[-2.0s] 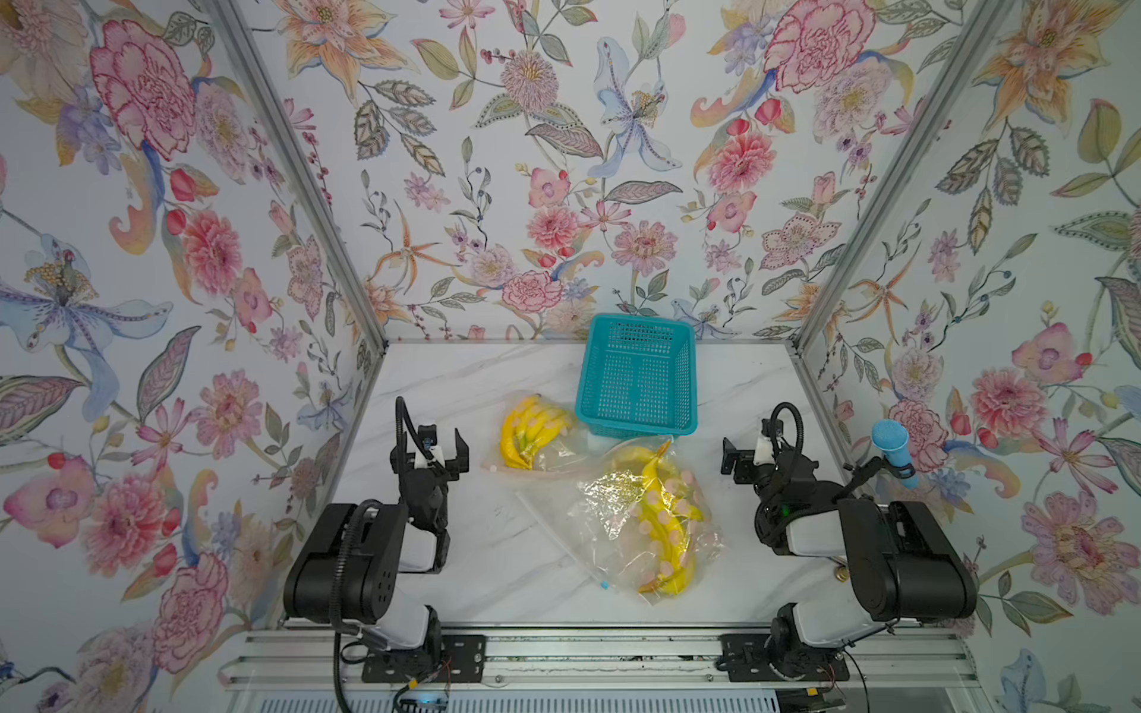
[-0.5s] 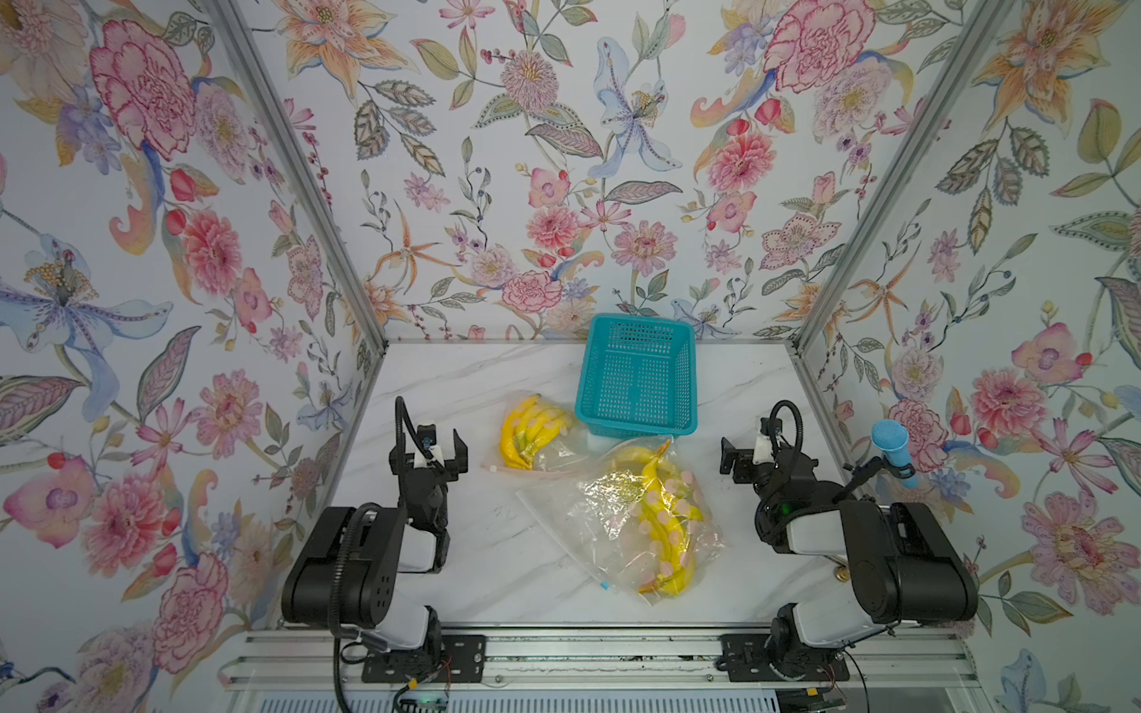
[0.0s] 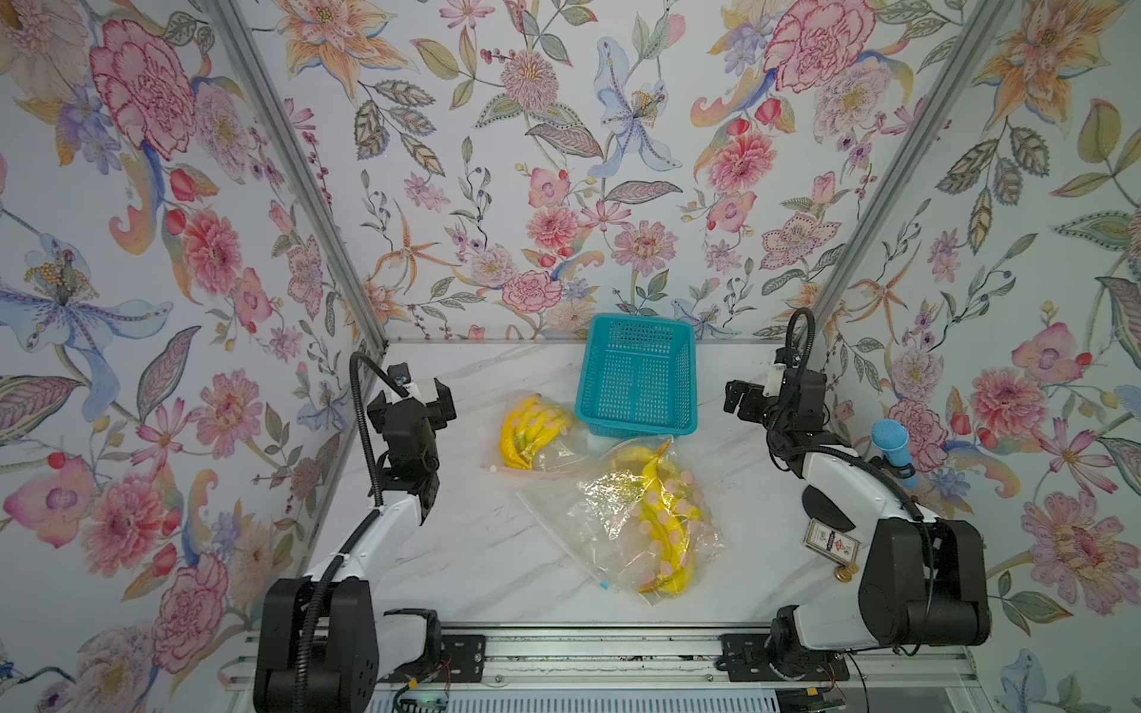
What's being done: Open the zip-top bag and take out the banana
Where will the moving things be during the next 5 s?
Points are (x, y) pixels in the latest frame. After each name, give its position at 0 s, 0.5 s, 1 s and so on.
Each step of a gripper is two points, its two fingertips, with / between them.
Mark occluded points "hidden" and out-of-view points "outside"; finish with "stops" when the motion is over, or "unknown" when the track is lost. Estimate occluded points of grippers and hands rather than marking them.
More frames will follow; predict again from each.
clear zip-top bag with blue slider: (604, 512) (604, 512) (604, 512) (606, 512) (608, 512) (609, 496) (610, 477) (611, 458) (603, 465) stops
yellow banana bunch: (640, 481) (640, 481) (640, 481) (640, 481) (640, 481) (634, 478) (627, 475) (620, 471) (593, 481) stops
robot's left gripper: (385, 393)/(434, 382) (417, 412)/(463, 401) (482, 456)/(520, 451) (507, 533)/(536, 516) (529, 543)/(553, 524) (550, 525)/(569, 512) (569, 508)/(571, 507) (599, 431)/(600, 431) (608, 395)/(609, 394) (600, 407)/(601, 407) (600, 409)/(600, 408)
robot's right gripper: (727, 385)/(770, 394) (684, 421)/(726, 425) (657, 460)/(700, 459) (627, 486)/(671, 478) (634, 495)/(677, 489) (654, 523)/(690, 518) (641, 510)/(674, 505) (640, 452)/(675, 443) (621, 478)/(662, 446) (646, 475)/(678, 457) (617, 464)/(645, 446)

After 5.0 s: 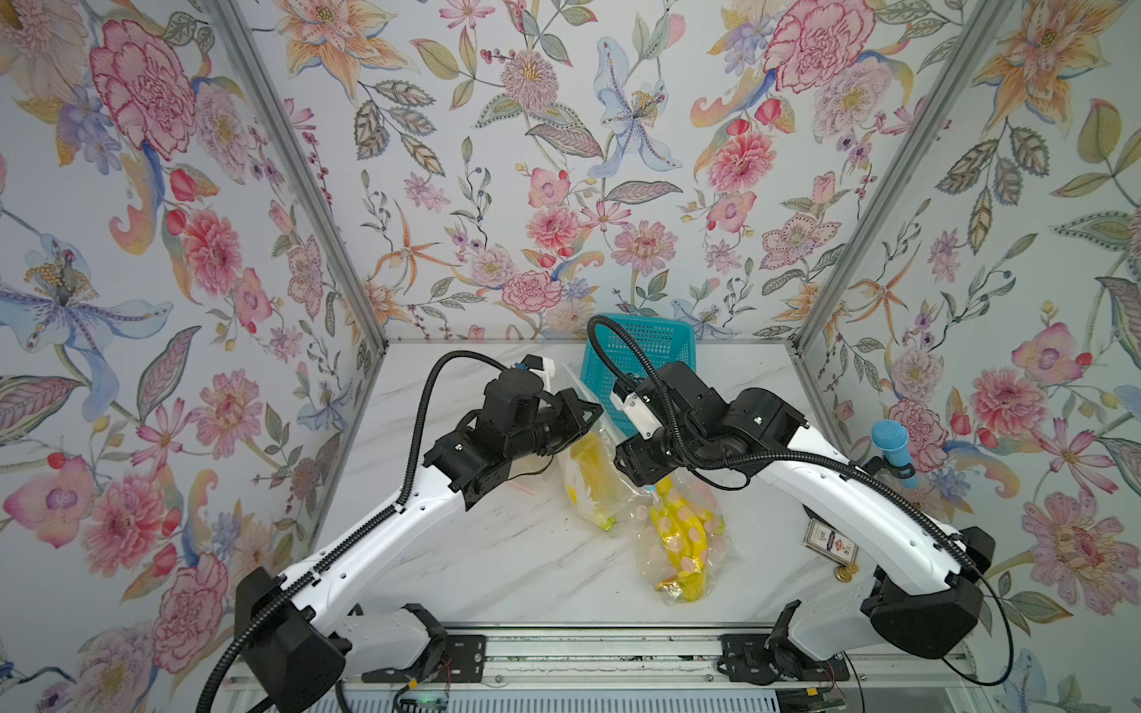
clear zip-top bag with blue slider: (601, 467) (597, 460) (594, 455) (584, 481) (574, 508) stops
yellow banana bunch: (592, 483) (585, 478) (583, 476) (581, 512) (579, 547) stops
robot's left gripper: (600, 409)/(600, 408) (593, 414)/(607, 402) (576, 388)/(605, 380) (552, 357)/(584, 378) (557, 407)/(578, 441) (578, 443)/(583, 454) (581, 439)/(592, 462) (585, 455)/(589, 465) stops
robot's right gripper: (617, 464)/(645, 446) (637, 443)/(640, 441) (633, 426)/(636, 425) (612, 430)/(613, 428) (606, 453)/(606, 452) (608, 460)/(609, 459) (613, 467)/(614, 465) (611, 470)/(612, 466) (623, 476)/(631, 446) (618, 470)/(623, 444) (615, 461)/(617, 447)

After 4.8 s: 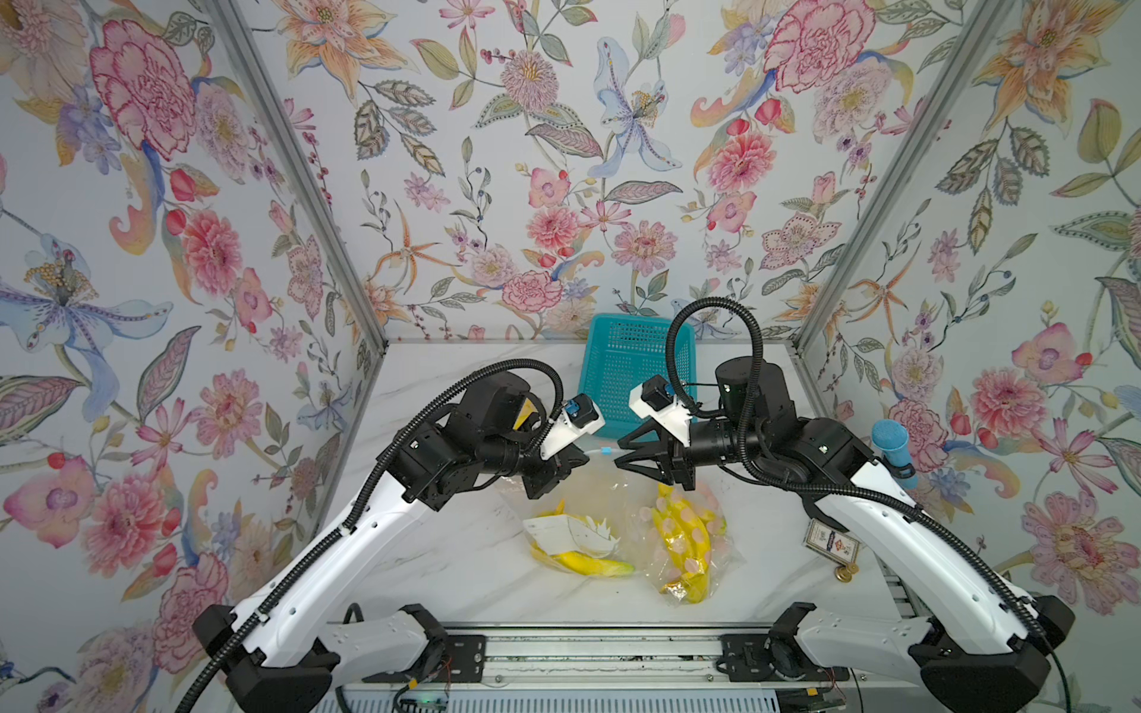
robot's left gripper: (587, 460)/(587, 461) (585, 460)/(586, 462) (584, 460)/(585, 462) (583, 437)/(594, 470) (608, 439)/(614, 464) (614, 451)/(617, 464) (617, 460)/(619, 468) (617, 458)/(618, 463) (584, 449)/(586, 455) (528, 479)/(530, 486) (516, 484)/(522, 497)
robot's right gripper: (616, 462)/(619, 445) (613, 457)/(615, 449) (611, 451)/(611, 450) (615, 466)/(615, 465) (617, 468)/(617, 467) (619, 464)/(619, 463) (620, 461)/(620, 461) (623, 457)/(623, 457) (636, 438)/(636, 437) (649, 432)/(649, 431) (653, 427)/(654, 427)

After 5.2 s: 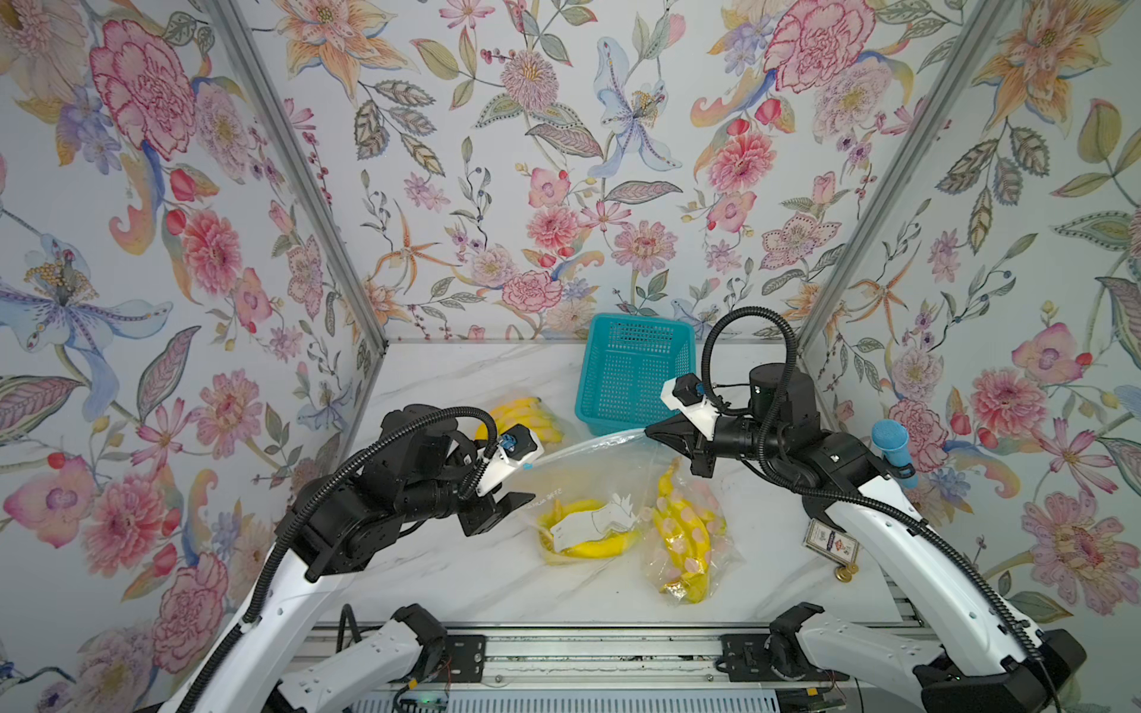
robot's left gripper: (517, 463)/(532, 497) (535, 456)/(543, 475) (529, 464)/(534, 476) (527, 467)/(529, 472) (527, 464)/(529, 470) (517, 470)/(520, 475) (511, 479)/(514, 484) (521, 480)/(523, 485) (512, 483)/(515, 489) (514, 493)/(516, 499) (512, 476)/(514, 482)
robot's right gripper: (647, 432)/(647, 431) (642, 436)/(642, 435) (642, 436)/(642, 435) (642, 435)/(642, 435) (647, 429)/(647, 428) (652, 423)/(652, 422) (647, 424)/(648, 424) (641, 440)/(642, 439) (661, 468)/(661, 467) (641, 550)/(641, 549) (641, 474)/(642, 473)

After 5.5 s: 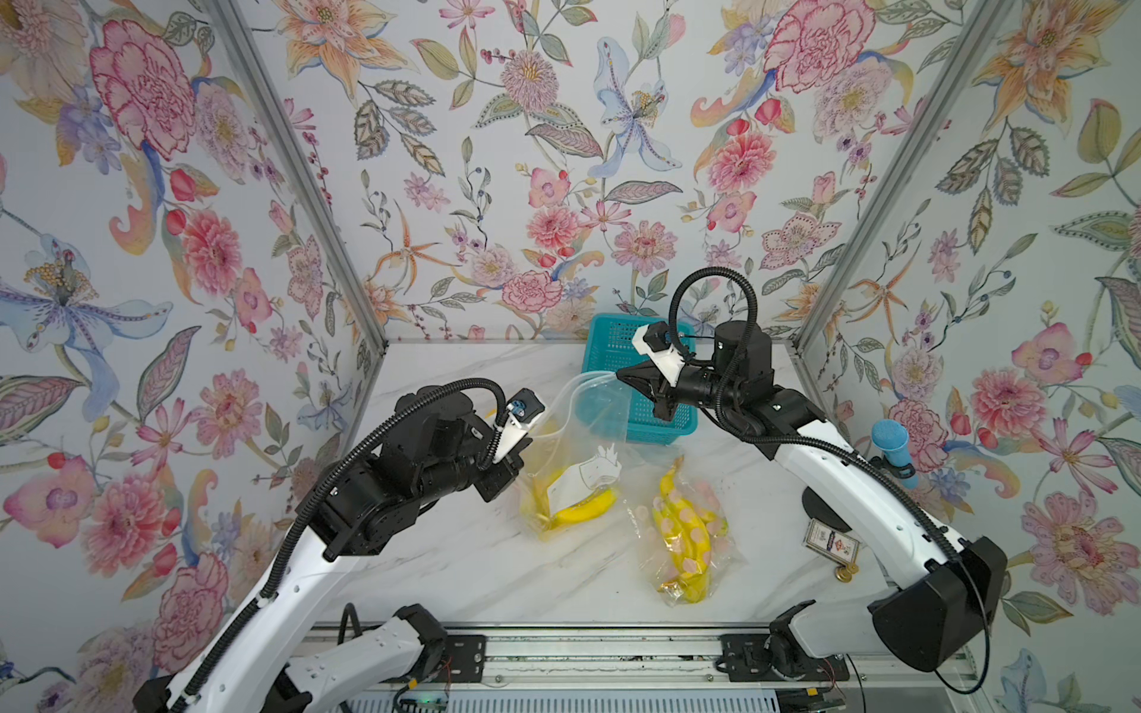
clear zip-top bag with blue slider: (574, 453) (580, 459) (586, 465) (588, 470) (582, 473) (578, 472) (574, 471) (555, 471) (523, 490) (522, 496) (542, 494)
yellow banana bunch: (570, 497) (570, 501) (569, 506) (567, 508) (562, 510) (561, 506) (563, 502) (551, 500) (496, 512) (483, 519) (496, 522)
robot's left gripper: (527, 437)/(530, 442) (583, 496)/(587, 500) (596, 492)/(600, 497) (599, 490)/(602, 494) (589, 459)/(610, 485) (599, 428)/(625, 449) (585, 431)/(598, 439) (521, 416)/(522, 416) (486, 417)/(488, 417) (560, 467)/(561, 467) (579, 452)/(580, 452)
robot's right gripper: (618, 374)/(619, 373) (646, 421)/(661, 400) (640, 442)/(660, 442) (626, 433)/(643, 438) (623, 443)/(624, 444) (607, 447)/(607, 447) (604, 446)/(604, 446) (558, 431)/(559, 431) (482, 415)/(483, 415) (608, 485)/(608, 485) (617, 462)/(627, 463)

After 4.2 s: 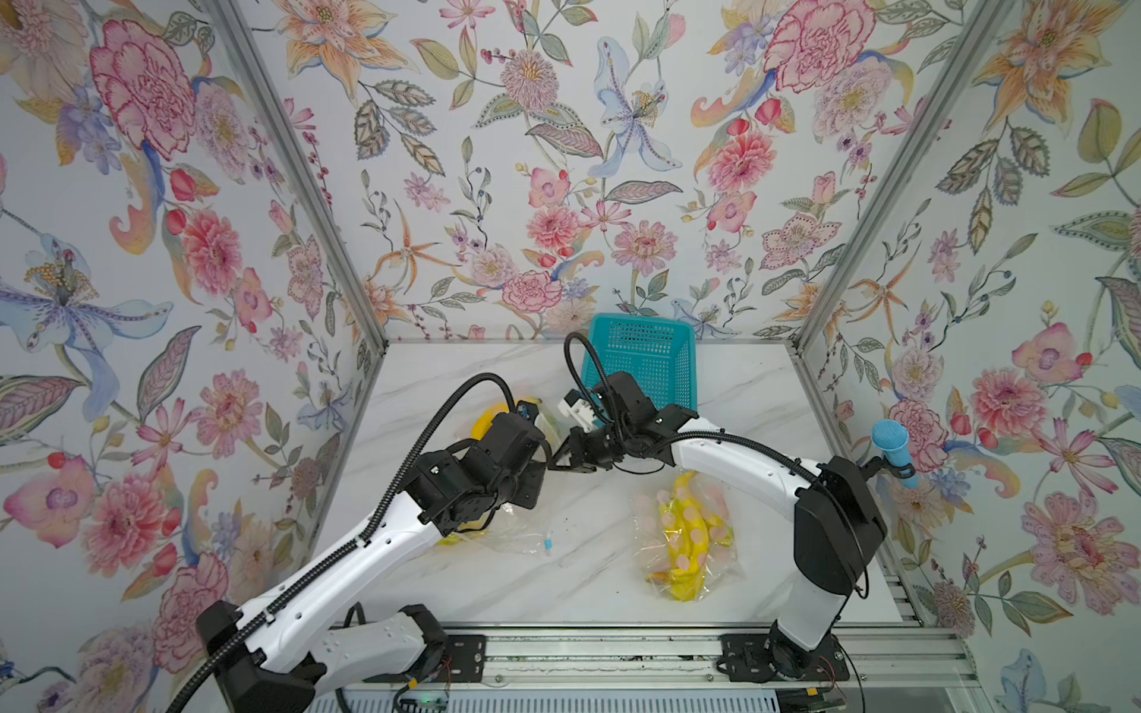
clear zip-top bag with blue slider: (510, 497) (530, 495) (546, 495) (551, 500) (559, 504) stops
yellow banana bunch: (474, 517) (488, 520) (500, 522) (502, 523) (503, 525) (502, 523) (502, 520) (501, 516) (504, 512) (510, 508) (526, 495)
robot's left gripper: (526, 469)/(527, 470) (574, 452)/(576, 452) (581, 452)/(582, 452) (591, 447)/(593, 447) (536, 460)/(564, 466) (455, 496)/(489, 486) (447, 484)/(475, 470) (459, 481)/(481, 470) (470, 474)/(471, 473) (504, 450)/(505, 450) (524, 416)/(525, 415)
robot's right gripper: (548, 465)/(548, 466) (606, 474)/(616, 477) (604, 465)/(611, 465) (581, 500)/(584, 501) (601, 514)/(605, 516) stops

